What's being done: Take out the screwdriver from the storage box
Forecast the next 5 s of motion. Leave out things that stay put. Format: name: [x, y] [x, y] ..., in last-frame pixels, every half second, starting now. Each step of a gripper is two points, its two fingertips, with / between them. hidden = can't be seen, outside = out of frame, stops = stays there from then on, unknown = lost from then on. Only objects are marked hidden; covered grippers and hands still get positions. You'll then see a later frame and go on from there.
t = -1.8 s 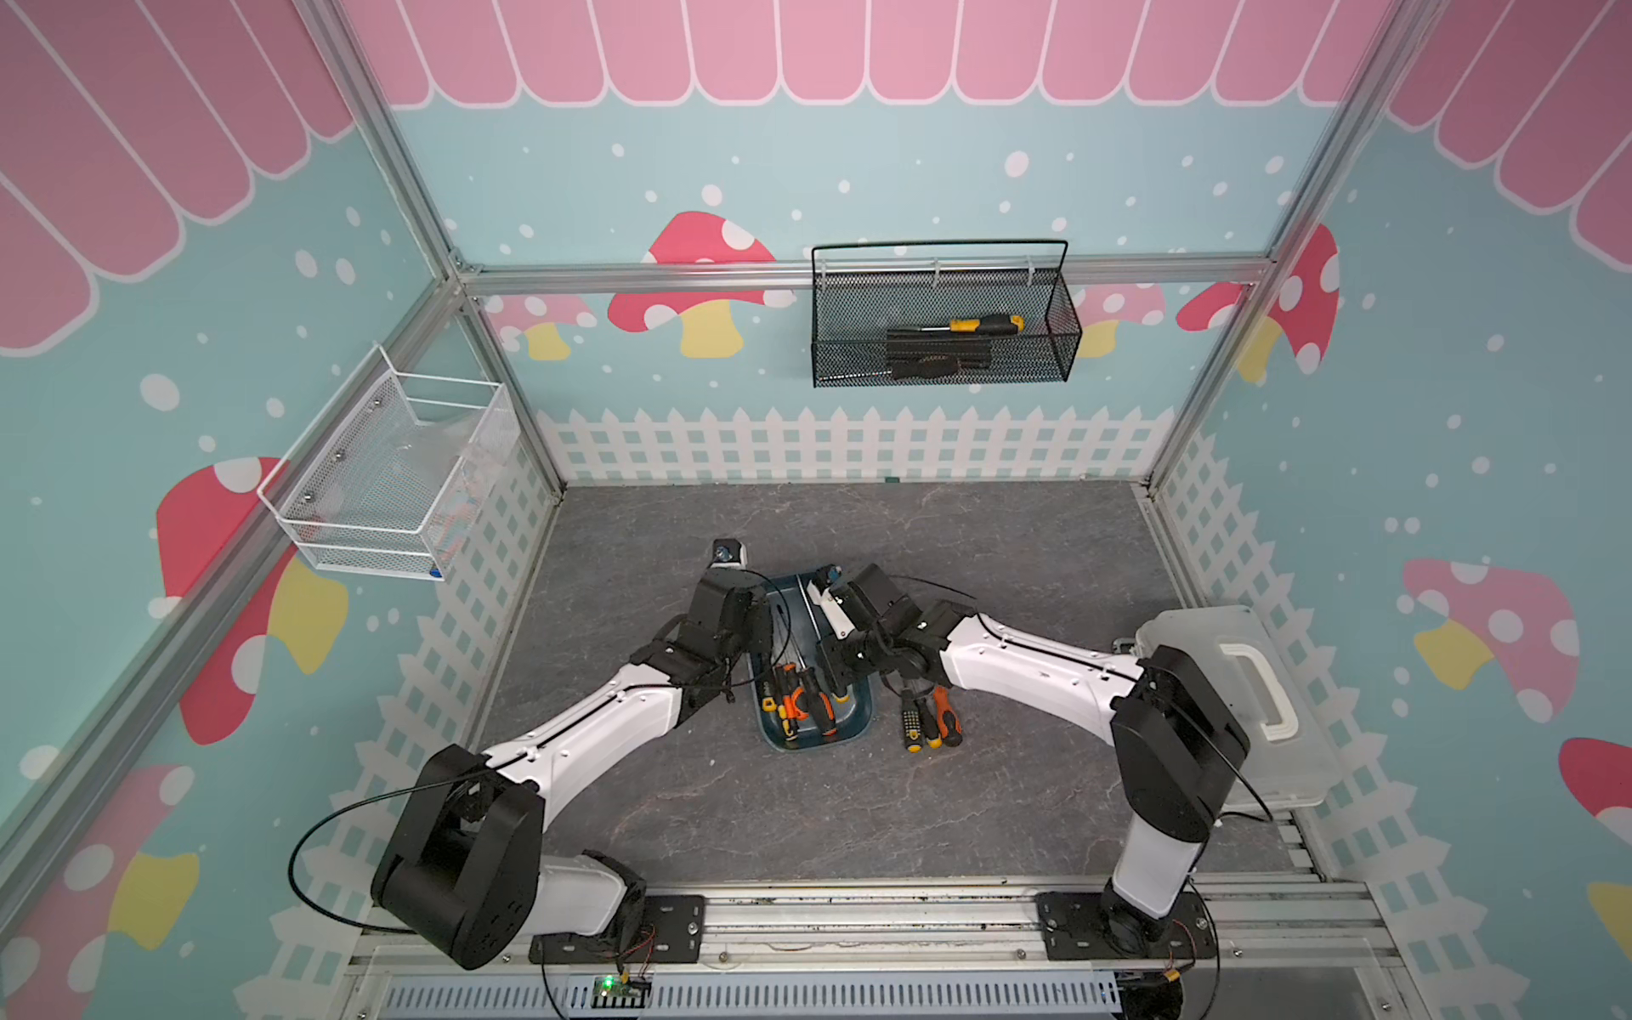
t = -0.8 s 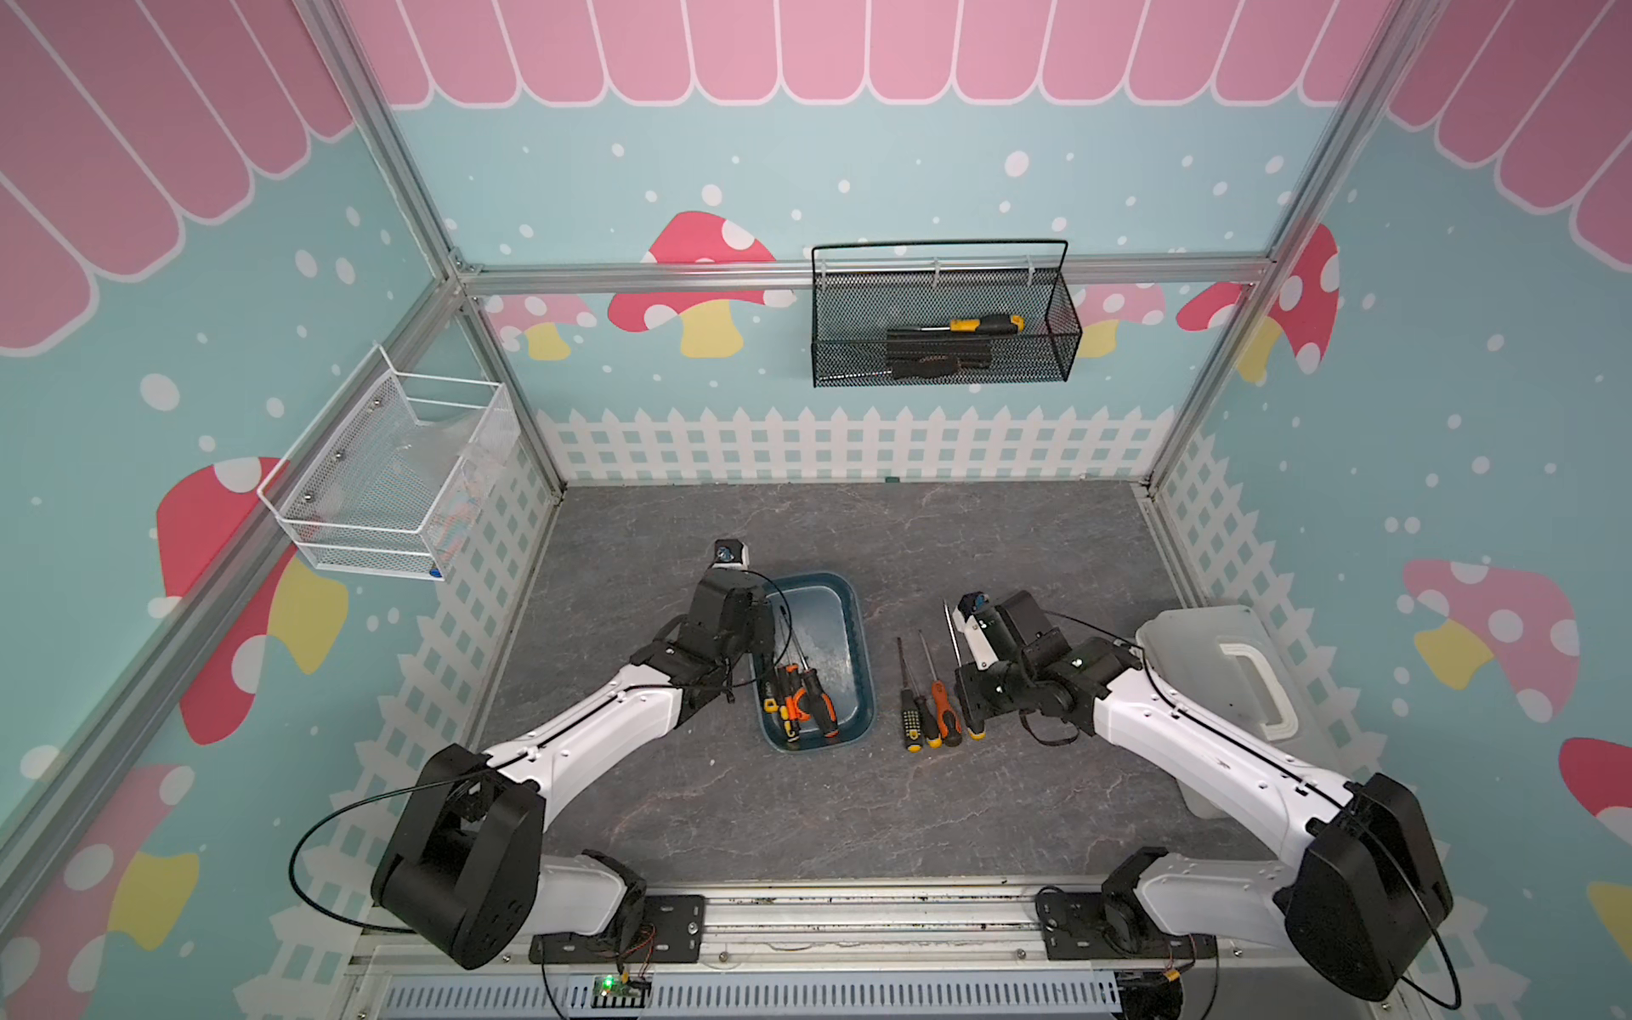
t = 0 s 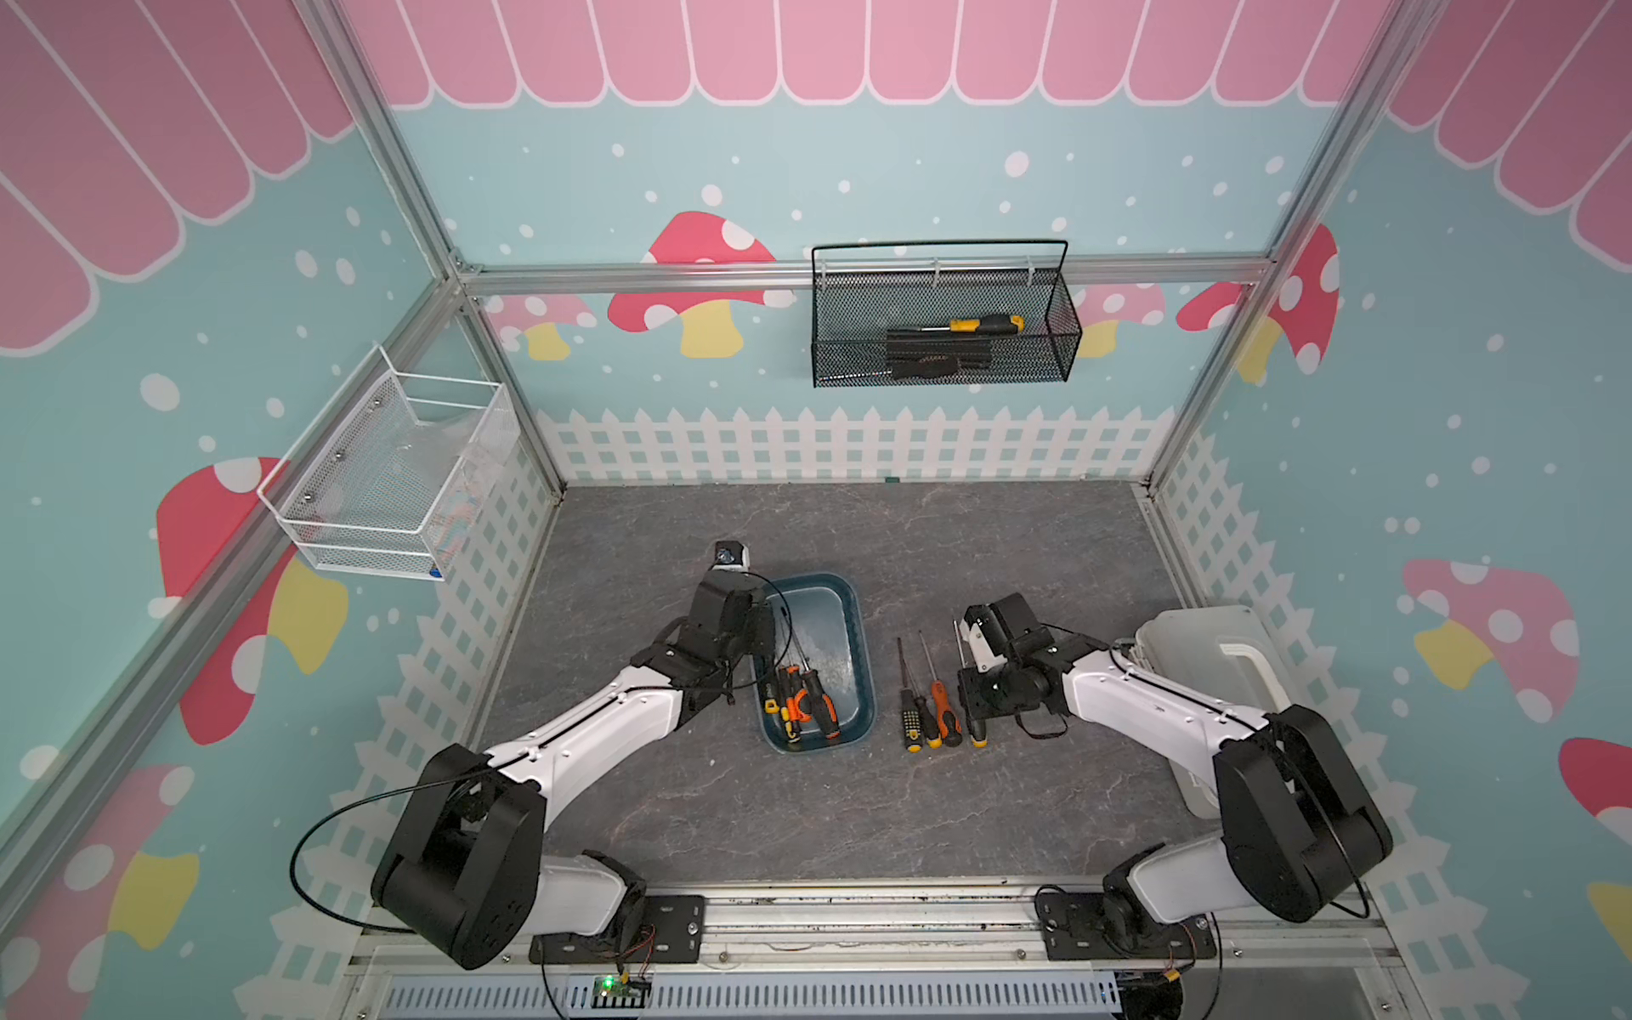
robot's right gripper: [963, 700]/[973, 699] [959, 698]/[968, 697] [958, 697]/[966, 696] [957, 701]/[968, 701] [954, 704]/[971, 703] [958, 691]/[977, 692] [916, 654]/[939, 648] [841, 684]/[864, 673] [825, 688]/[848, 677] [818, 690]/[840, 679] [817, 688]/[834, 679]

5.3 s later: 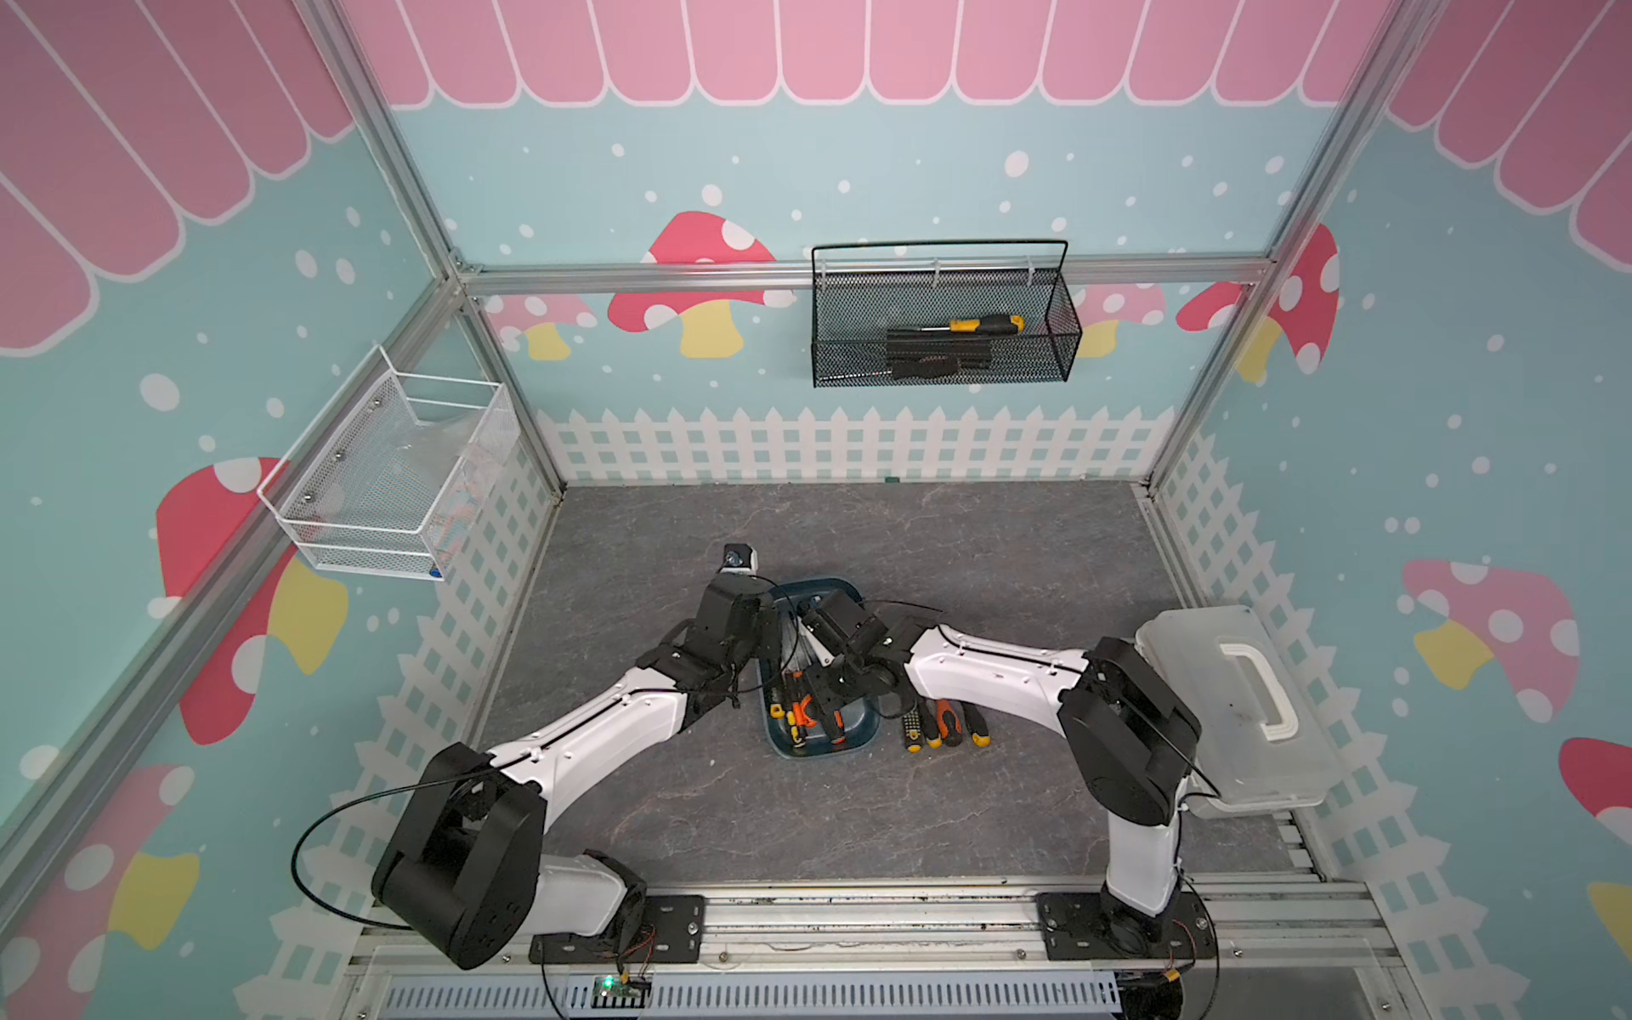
long black and orange screwdriver: [824, 699] [824, 697] [824, 695] [826, 690] [831, 681] [835, 675] [840, 667] [850, 659] [881, 652] [952, 658] [997, 683]
robot's right gripper: [813, 689]/[829, 681] [811, 688]/[826, 680] [811, 682]/[827, 675] [820, 679]/[838, 671] [825, 671]/[836, 667] [827, 670]/[838, 667] [828, 679]/[838, 675] [830, 667]/[841, 663] [875, 661]/[885, 656] [955, 668]/[966, 665] [990, 684]/[1001, 682]

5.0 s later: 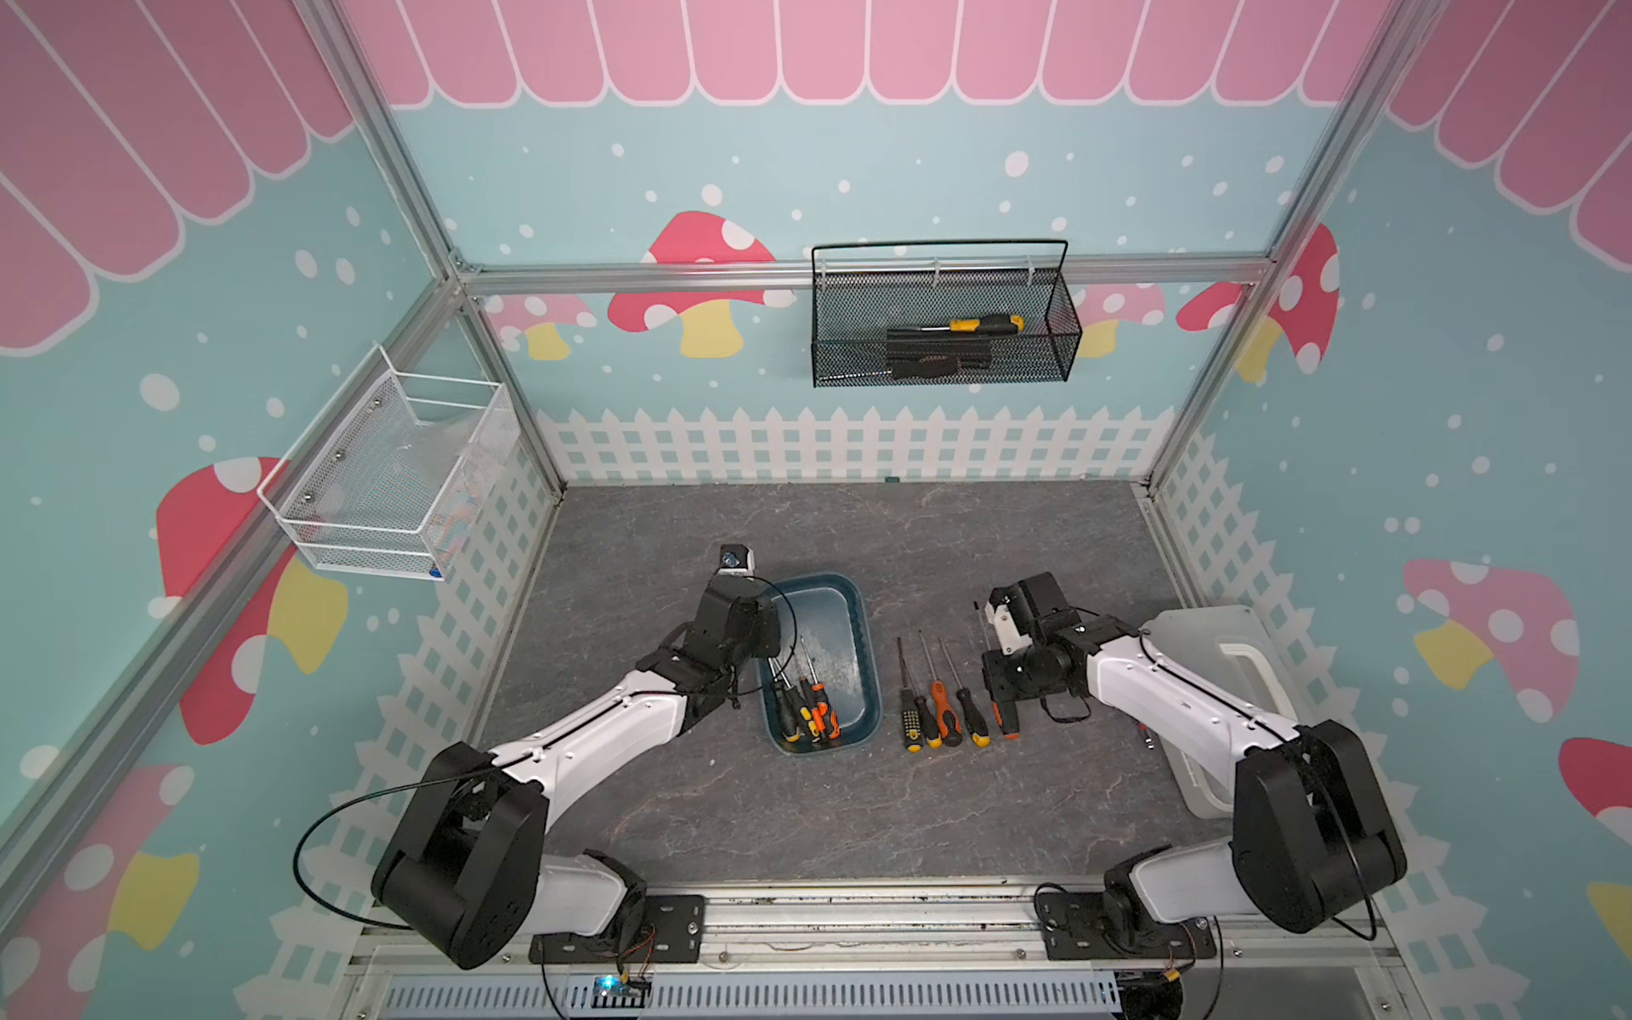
robot's right gripper: [990, 684]/[1001, 682] [986, 689]/[996, 687] [983, 687]/[993, 686] [974, 688]/[984, 688] [971, 688]/[981, 689] [970, 692]/[984, 694] [971, 692]/[987, 693] [972, 670]/[999, 674] [894, 671]/[927, 663] [829, 685]/[857, 672] [827, 705]/[853, 691]

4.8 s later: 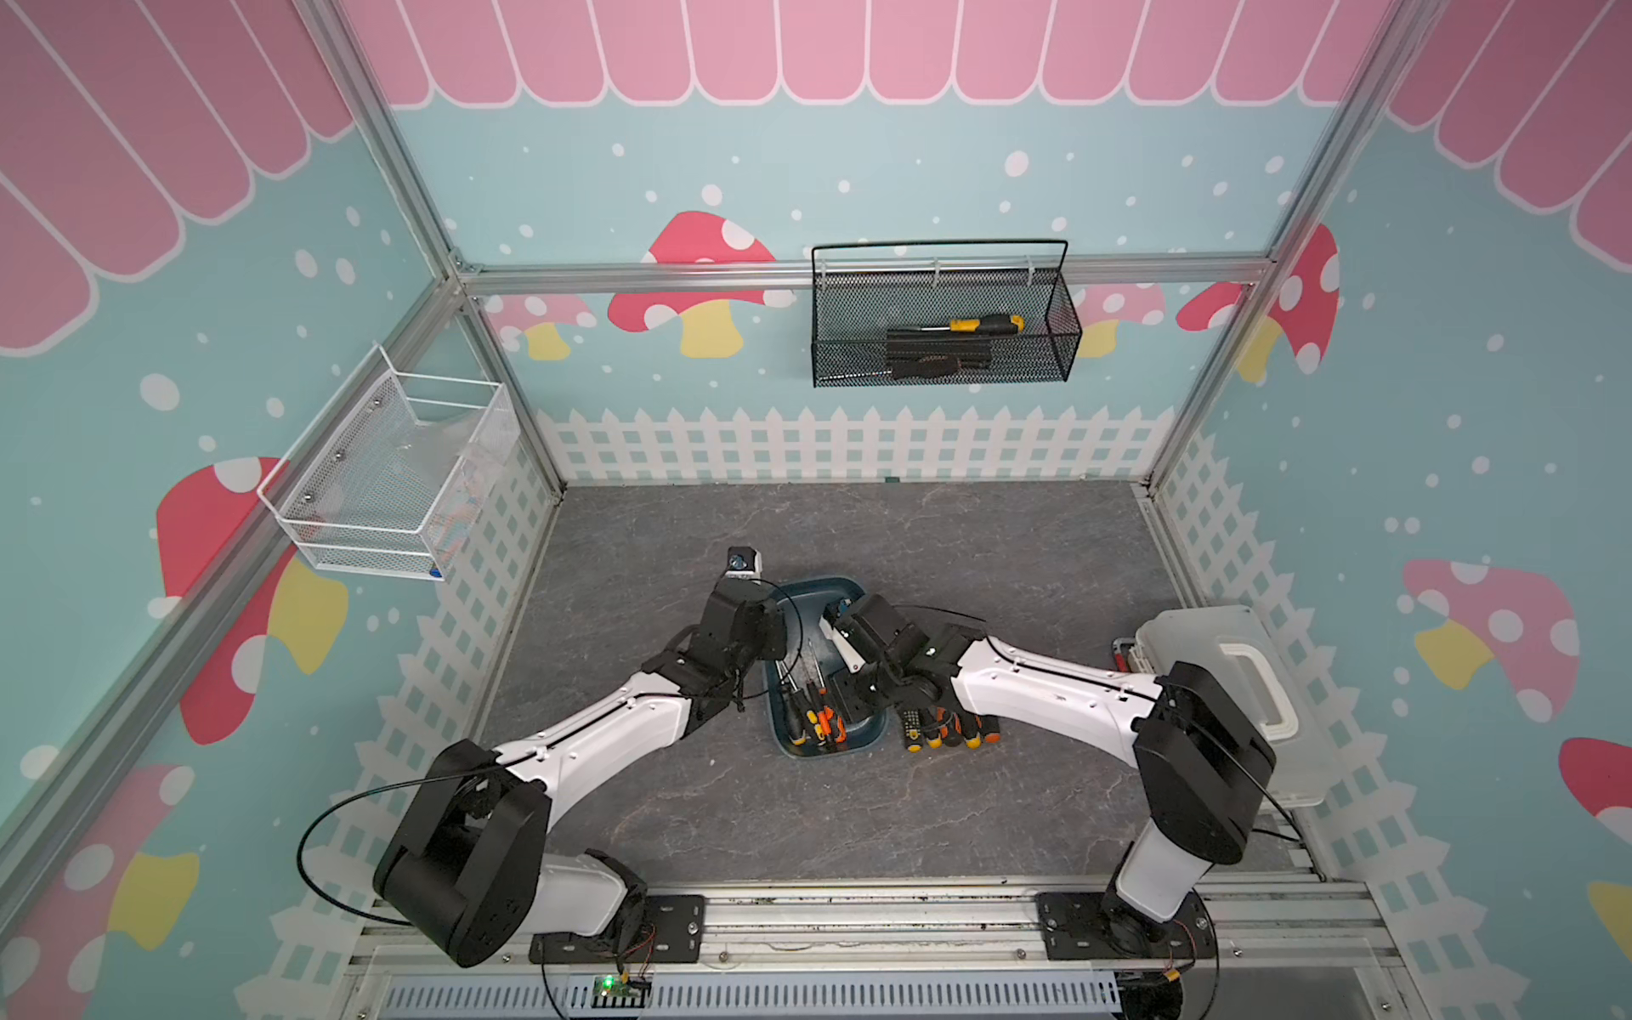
short orange and black screwdriver: [829, 701] [829, 701] [831, 701] [834, 700] [836, 697] [841, 684] [866, 671] [902, 664] [949, 658] [985, 665] [998, 682]
robot's right gripper: [828, 700]/[854, 687] [827, 703]/[851, 690] [822, 698]/[845, 686] [825, 696]/[842, 688] [828, 696]/[837, 692] [830, 695]/[838, 691] [828, 678]/[836, 674] [860, 663]/[869, 659] [935, 665]/[944, 662] [977, 668]/[986, 666] [991, 692]/[1001, 690]

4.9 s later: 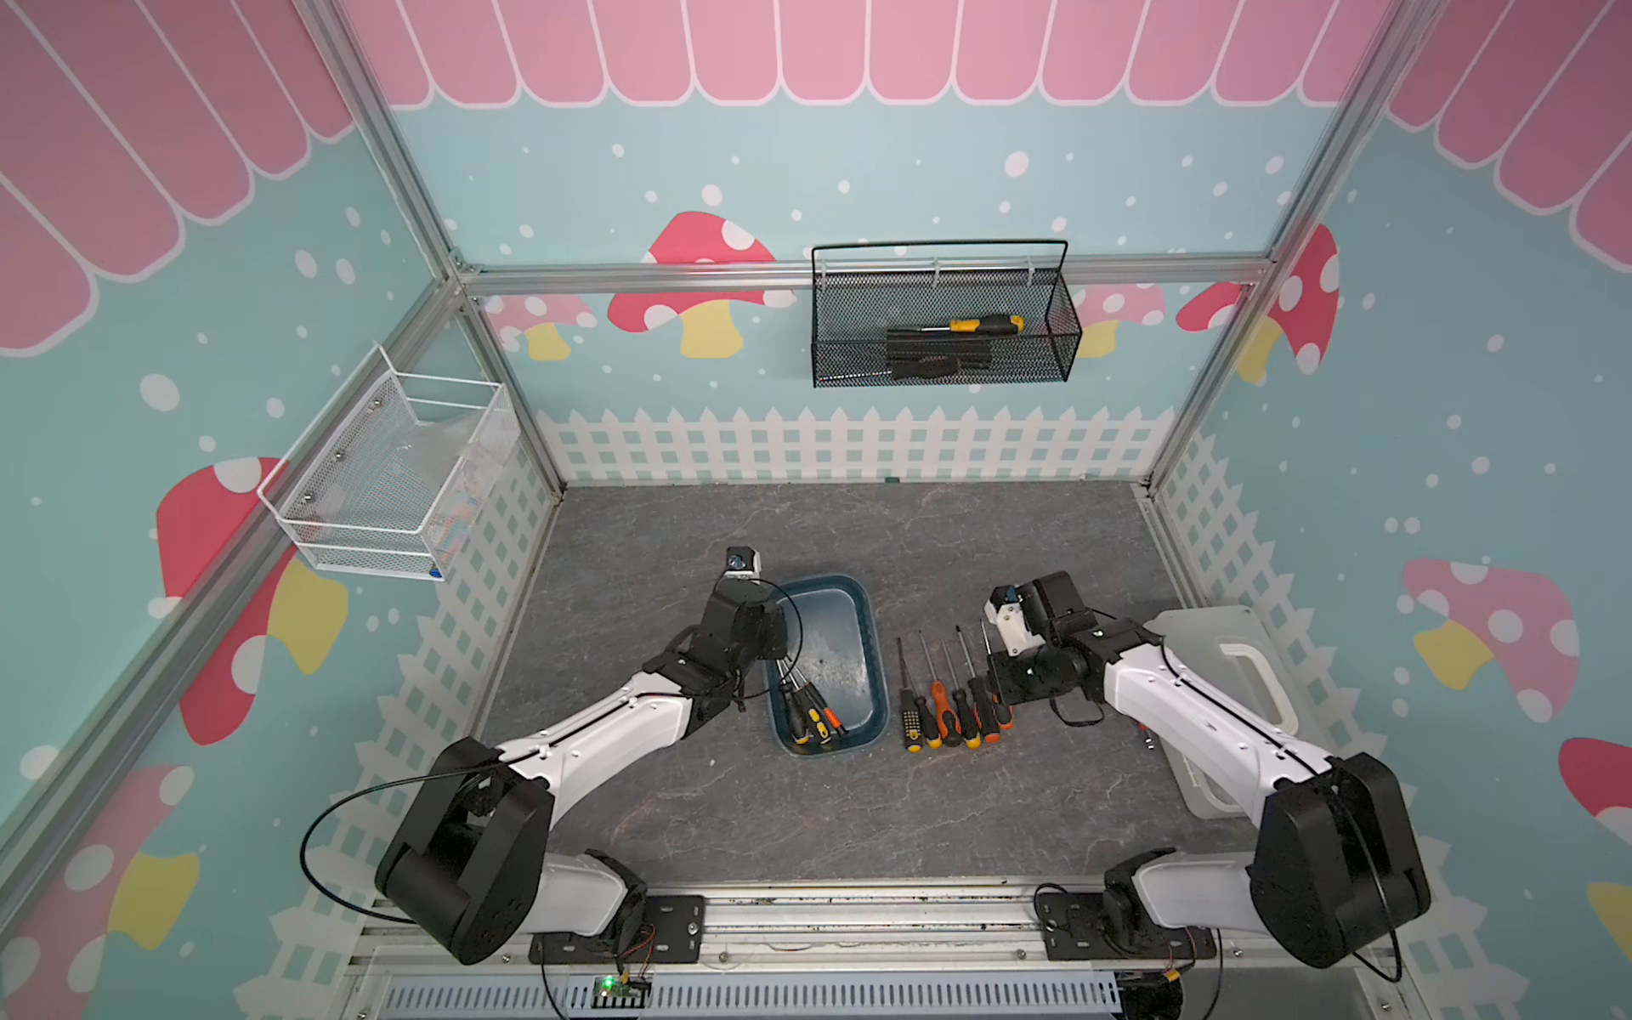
robot's right gripper: [990, 684]/[999, 682] [993, 692]/[1001, 691] [996, 694]/[1004, 693] [995, 696]/[1004, 695] [996, 696]/[1004, 695] [995, 695]/[1004, 695] [993, 694]/[1005, 694] [991, 695]/[1005, 694] [991, 683]/[1005, 683] [930, 658]/[951, 652] [851, 689]/[870, 679]

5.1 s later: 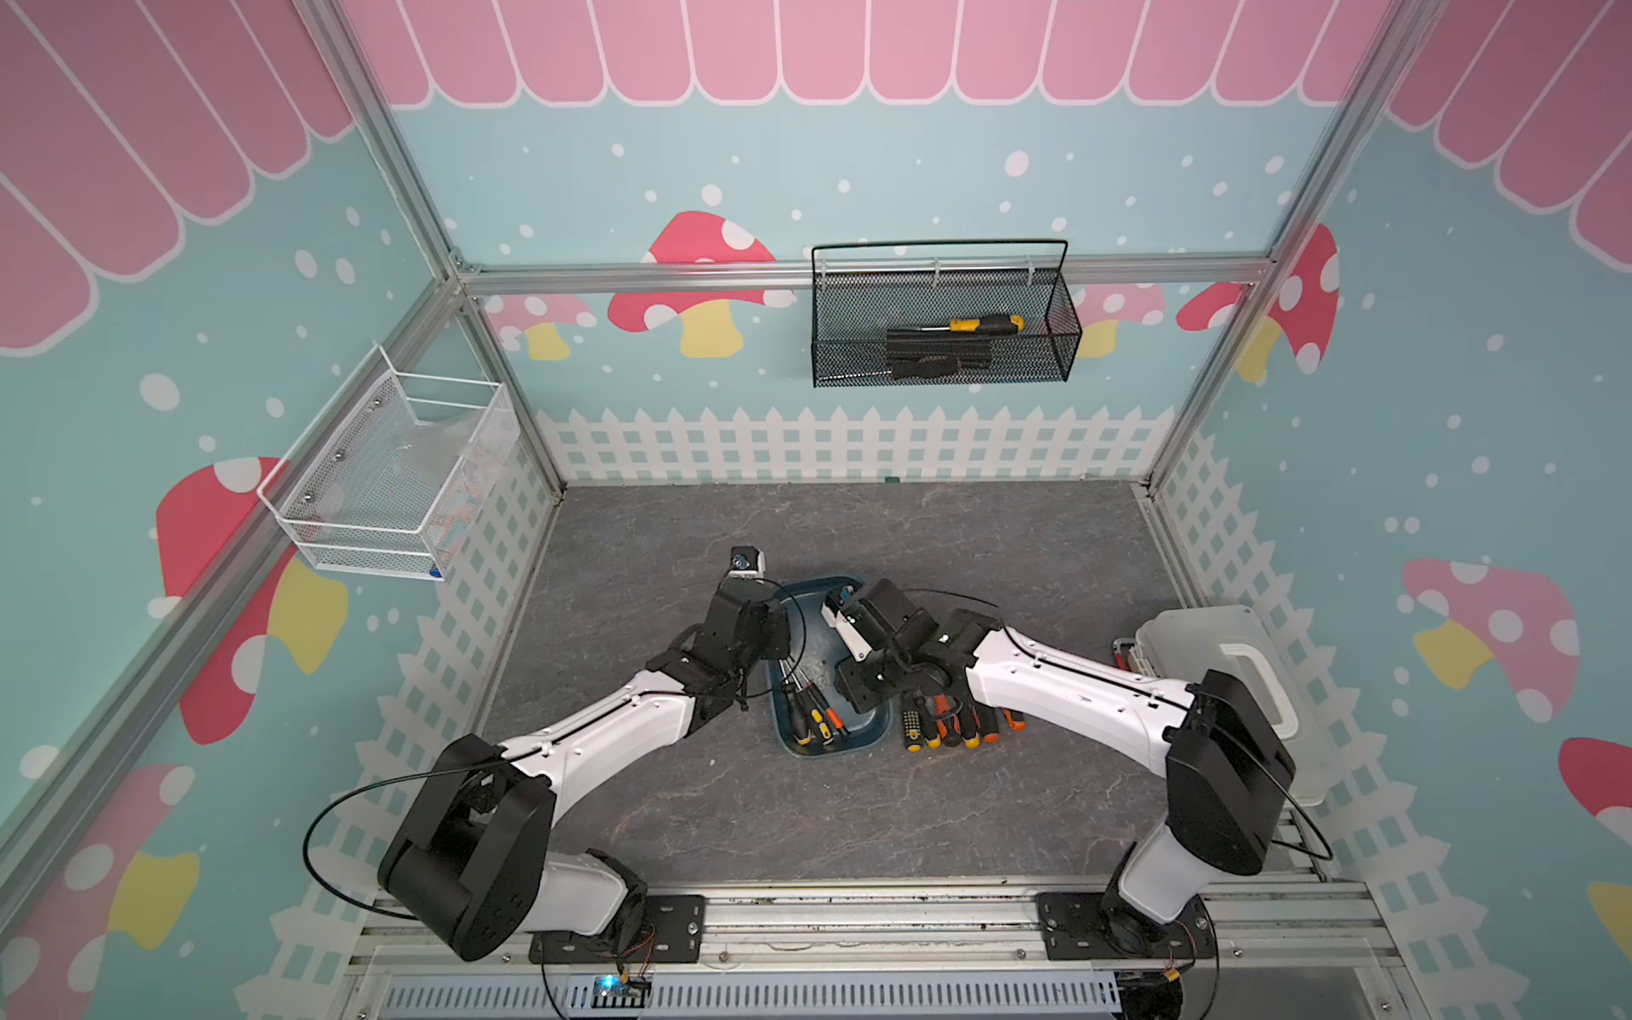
teal storage box: [829, 666] [829, 666] [829, 665] [826, 662] [821, 655] [818, 649] [815, 644] stops
robot's right gripper: [838, 686]/[857, 675] [829, 701]/[848, 689] [819, 700]/[837, 688] [815, 696]/[829, 687] [811, 687]/[824, 681] [810, 681]/[820, 676] [805, 676]/[814, 672] [809, 671]/[822, 667] [816, 661]/[825, 659] stops

